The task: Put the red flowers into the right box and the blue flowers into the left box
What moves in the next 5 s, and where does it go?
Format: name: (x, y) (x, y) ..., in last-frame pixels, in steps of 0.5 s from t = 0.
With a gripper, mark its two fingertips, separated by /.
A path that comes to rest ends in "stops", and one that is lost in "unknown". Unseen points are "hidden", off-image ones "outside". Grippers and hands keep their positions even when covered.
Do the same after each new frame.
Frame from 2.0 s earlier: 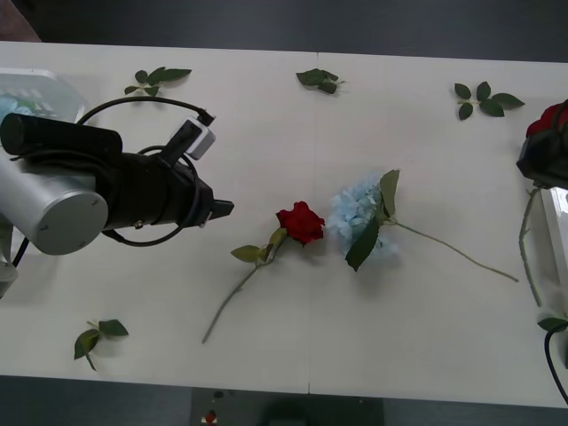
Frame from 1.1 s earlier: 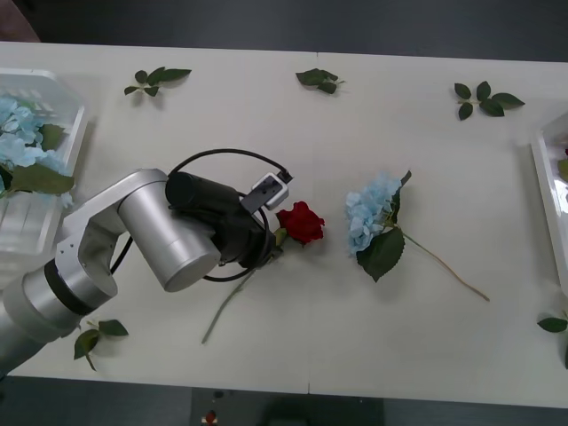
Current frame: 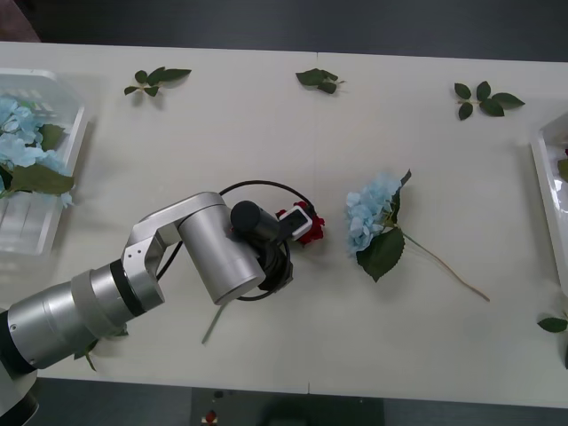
red rose: (274, 251) (272, 251) (271, 251) (288, 204) (363, 120) (374, 94) (384, 69) (391, 53) stops
left gripper: (274, 280)/(244, 259) (265, 272)/(248, 260) (257, 265)/(251, 261) (282, 221)/(276, 217) (367, 145)/(360, 144) (382, 115)/(376, 115) (397, 86)/(392, 87) (407, 68)/(402, 69) stops
right gripper: outside outside outside (506, 193)/(536, 182) (464, 215)/(490, 177) (475, 189)/(495, 172) (487, 162)/(500, 168) (485, 144)/(493, 152) (455, 138)/(459, 138) (422, 136)/(424, 146) (411, 138)/(413, 141)

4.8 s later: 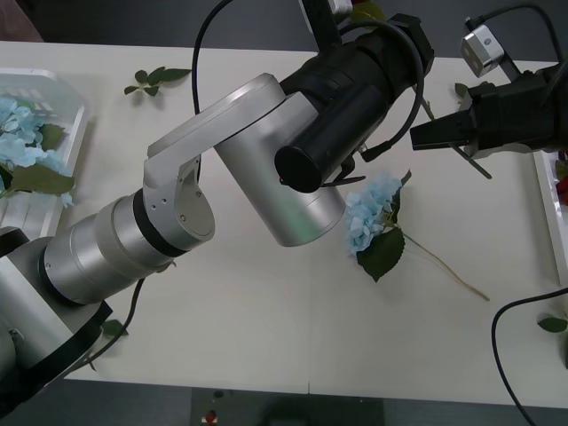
red rose: (392, 51) (398, 49) (412, 45) hidden hidden hidden hidden hidden hidden hidden hidden
left gripper: (408, 67)/(403, 68) (410, 63)/(402, 69) (435, 28)/(396, 76) (416, 17)/(376, 65) (384, 14)/(351, 49) (327, 58)/(300, 71) (270, 152)/(242, 129) (264, 178)/(239, 133) (262, 182)/(241, 132) (259, 184)/(241, 133) (258, 185)/(241, 134)
right gripper: (411, 138)/(414, 142) (411, 138)/(413, 141) (429, 135)/(431, 138) outside outside outside outside outside outside (485, 196)/(513, 182) (452, 212)/(478, 197)

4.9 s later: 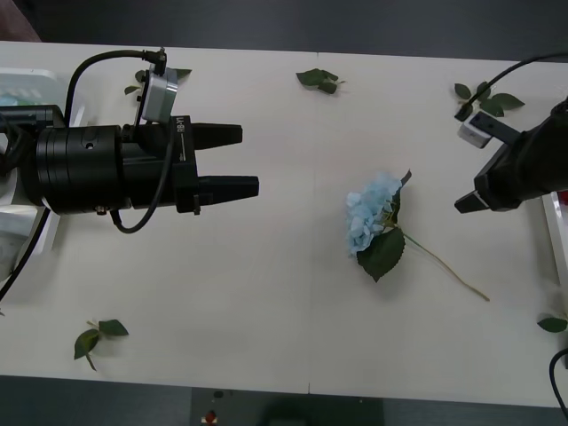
blue hydrangea: (390, 231) (390, 231) (390, 231) (390, 231) (390, 231) (390, 231) (391, 230) (397, 219) (397, 165) (398, 111) (360, 75)
left gripper: (258, 185)/(241, 134) (258, 185)/(241, 134) (258, 185)/(241, 134) (258, 185)/(241, 134) (258, 185)/(241, 134) (258, 185)/(241, 134) (258, 185)/(241, 134) (258, 185)/(241, 134) (258, 185)/(241, 134) (258, 185)/(241, 134) (275, 169)/(257, 141)
right gripper: (456, 207)/(483, 193) (437, 233)/(461, 216) (416, 250)/(438, 233) (412, 257)/(435, 238) (405, 265)/(430, 243) (407, 261)/(427, 245) (419, 248)/(423, 244) (425, 242)/(430, 239) (411, 208)/(415, 205) (398, 174)/(400, 171) (359, 125)/(361, 126)

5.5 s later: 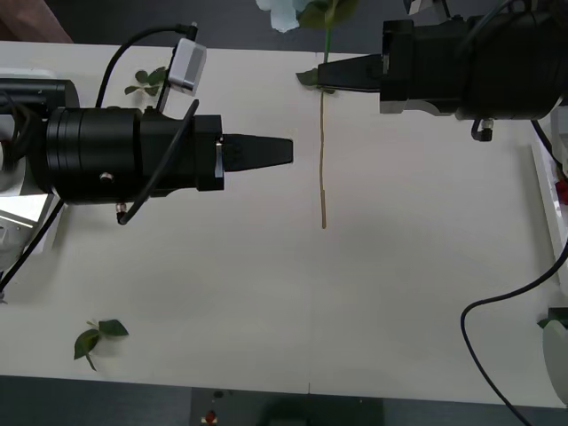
blue hydrangea: (320, 37) (317, 34) (317, 34) (302, 26) (281, 17) (122, 29) (48, 50) (15, 103) (8, 130) (7, 147) (7, 148)
left gripper: (292, 151)/(273, 149) (345, 151)/(321, 149) (348, 160)/(340, 158) (332, 150)/(328, 149) (310, 137)/(305, 136) (140, 144)/(137, 142) outside outside outside outside outside
right gripper: (318, 74)/(319, 78) (314, 70)/(316, 75) (314, 70)/(316, 75) (310, 64)/(319, 79) (306, 58)/(321, 83) (307, 58)/(321, 84) (353, 72)/(367, 87) (438, 119)/(440, 96) (496, 145)/(493, 101) (525, 168)/(518, 107) (513, 195)/(503, 129)

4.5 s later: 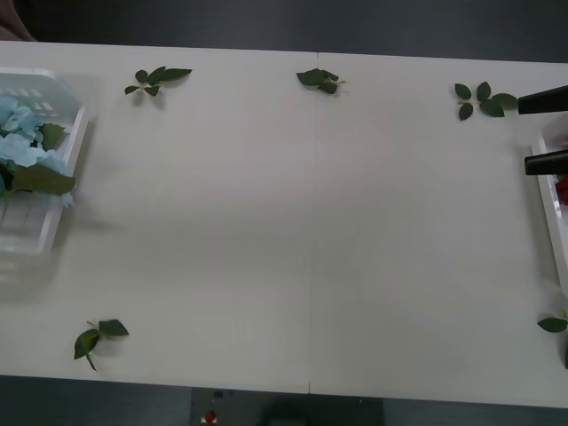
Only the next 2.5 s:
left gripper: outside outside outside (127, 175)/(106, 153) (201, 188)/(190, 140) (229, 203)/(228, 138)
right gripper: (525, 166)/(519, 106) (513, 193)/(504, 127) (508, 205)/(497, 136) stops

